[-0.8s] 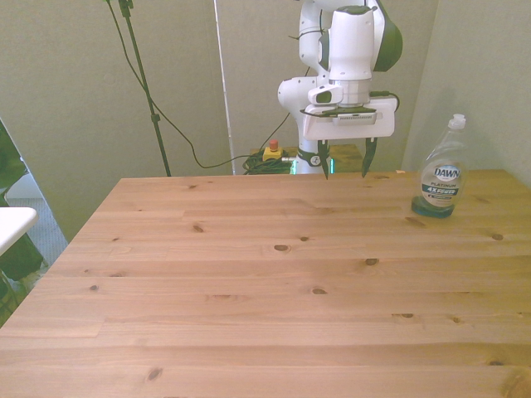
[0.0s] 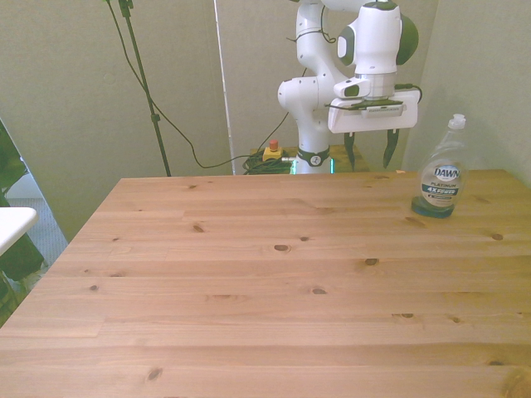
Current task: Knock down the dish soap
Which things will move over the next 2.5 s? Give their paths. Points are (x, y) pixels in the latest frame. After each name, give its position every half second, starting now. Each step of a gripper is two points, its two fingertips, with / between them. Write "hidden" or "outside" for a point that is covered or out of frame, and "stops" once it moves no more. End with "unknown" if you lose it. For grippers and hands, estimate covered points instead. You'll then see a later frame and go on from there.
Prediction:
Dawn dish soap bottle: (442, 172) (442, 172) (442, 172) (444, 177) (441, 219) (438, 253)
robot gripper: (353, 170)/(385, 167) (387, 165)/(404, 164) (420, 161)/(422, 161) (434, 163)/(436, 163) (432, 196)/(435, 196) (430, 222)/(433, 222)

